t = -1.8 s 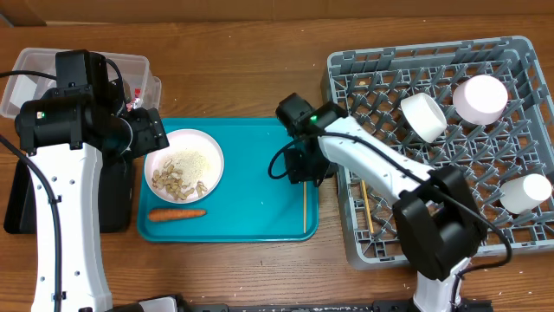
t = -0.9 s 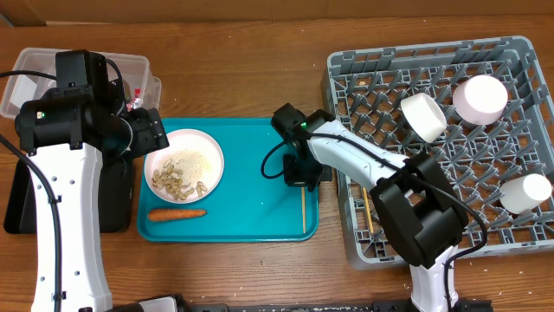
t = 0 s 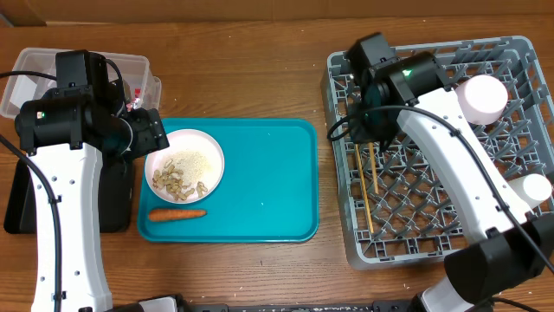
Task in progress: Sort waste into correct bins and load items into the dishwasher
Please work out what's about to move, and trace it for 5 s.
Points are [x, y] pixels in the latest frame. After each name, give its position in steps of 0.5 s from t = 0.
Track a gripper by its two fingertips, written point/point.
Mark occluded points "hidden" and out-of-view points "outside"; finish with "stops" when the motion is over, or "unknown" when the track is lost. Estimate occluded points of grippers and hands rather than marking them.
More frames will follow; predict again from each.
wooden chopstick: [371, 144] [365, 176] [362, 182] stops
pale pink plate: [183, 166] [183, 166] [183, 166] [183, 166] [183, 166] [183, 166] [183, 167] [182, 167] [181, 168] [173, 165] [164, 162]
rice and peanut scraps: [182, 174] [182, 174] [182, 174] [182, 174] [182, 174] [182, 174] [181, 175] [181, 176] [180, 177] [174, 174] [167, 172]
robot's left gripper: [127, 153]/[164, 138] [127, 153]/[165, 138] [127, 153]/[165, 138] [136, 150]/[174, 136] [202, 155]/[237, 153] [214, 172]/[247, 171] [217, 176]/[248, 176] [221, 180]/[233, 180] [219, 177]/[219, 177] [216, 168]/[216, 168] [212, 164]/[212, 164]
robot's right gripper: [373, 139]/[373, 139] [368, 172]/[368, 172] [358, 158]/[372, 155] [420, 108]/[468, 118] [437, 120]/[483, 136] stops

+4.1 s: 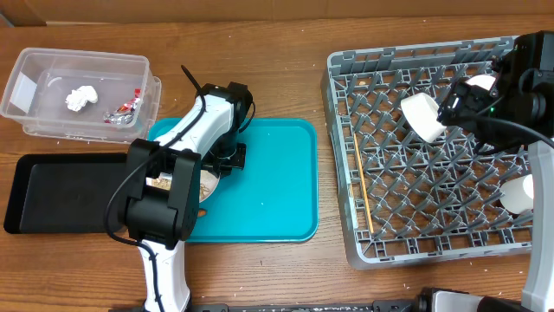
pale pink plate: [181, 168] [172, 165] [163, 162] [141, 164] [106, 169] [88, 171] [81, 174] [82, 172] [85, 166] [78, 162] [80, 162]
rice and peanut scraps: [180, 177] [173, 174] [166, 171] [145, 173] [110, 179] [93, 184] [86, 193] [86, 204] [90, 206] stops
robot's left gripper: [219, 177]/[219, 177] [215, 166]/[215, 166] [211, 163]/[211, 163] [180, 157]/[180, 157] [144, 154]/[144, 154] [126, 149]/[126, 149] [116, 159]/[116, 159] [100, 155]/[101, 155] [91, 152]/[91, 152] [80, 147]/[80, 146] [80, 146]/[80, 146]

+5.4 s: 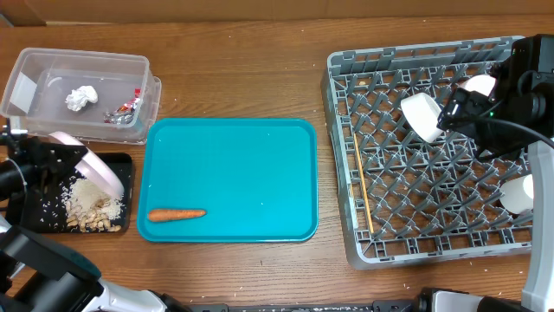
pale pink plate: [87, 165] [152, 124] [235, 157] [248, 168] [248, 170] [248, 170] [248, 170] [242, 180] [305, 90] [415, 57] hidden
robot's left gripper: [88, 149]/[88, 148] [162, 125]/[162, 125] [264, 157]/[264, 157] [271, 175]/[286, 179] [202, 147]/[235, 146] [128, 163]/[170, 141] stops
robot's right gripper: [437, 128]/[483, 144] [438, 129]/[484, 145] [438, 130]/[484, 146] [438, 130]/[484, 146] [414, 120]/[460, 132] [299, 137]/[338, 128] [273, 171]/[300, 165] [285, 177]/[285, 177] [361, 91]/[362, 91] [446, 93]/[446, 93] [418, 125]/[418, 125]

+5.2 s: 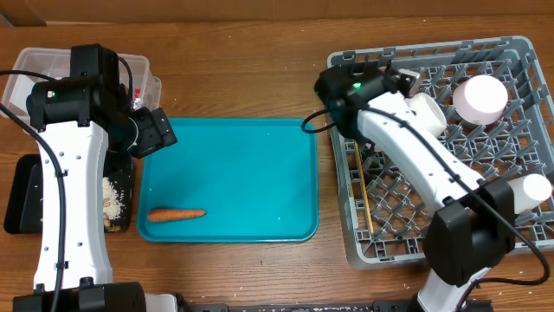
orange carrot: [177, 214] [177, 214] [177, 214] [177, 214] [177, 214] [177, 214] [177, 213] [177, 209] [171, 201] [124, 183] [61, 199]
robot's left gripper: [128, 163]/[171, 142] [128, 163]/[171, 142] [132, 173]/[177, 150] [163, 202]/[200, 171] [166, 224]/[193, 190] [160, 231]/[186, 197] [164, 229]/[187, 196] [169, 216]/[179, 202] [167, 205]/[172, 199] [120, 184]/[124, 177] [53, 205]/[54, 197]
robot's right gripper: [408, 128]/[408, 128] [344, 140]/[372, 143] [347, 114]/[398, 125] [428, 114]/[480, 133] [448, 116]/[498, 139] stops

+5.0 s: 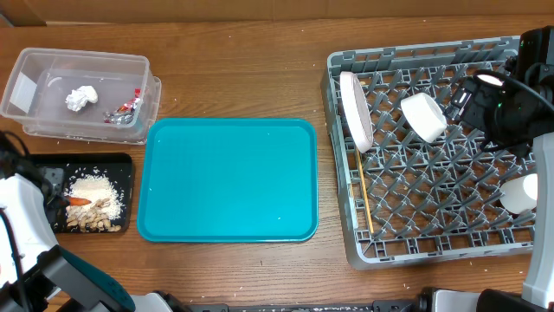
orange carrot: [61, 199] [70, 205] [74, 211] stops
robot's left gripper: [53, 205]/[54, 197] [65, 210]/[67, 202] [68, 216]/[75, 189] [87, 161]/[111, 131] [163, 195]/[206, 185] [155, 201]/[201, 193] [134, 214]/[188, 213] [138, 230]/[191, 228] stops
robot's right gripper: [446, 118]/[496, 140] [446, 118]/[496, 141] [446, 118]/[496, 141] [426, 110]/[474, 127] [363, 131]/[406, 131] [369, 135]/[414, 136] [395, 175]/[446, 171] [397, 180]/[450, 176] [399, 180]/[452, 176] [399, 184]/[451, 176] [388, 178]/[436, 170]

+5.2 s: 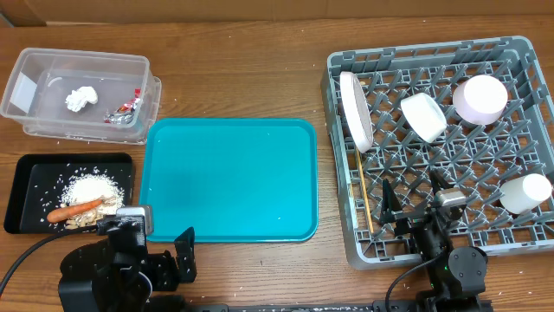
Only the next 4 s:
robot's left gripper: [139, 233]/[192, 231] [139, 233]/[192, 231] [139, 233]/[192, 231] [136, 221]/[189, 219] [142, 195]/[190, 193] [135, 180]/[182, 176] [141, 186]/[186, 181] stops

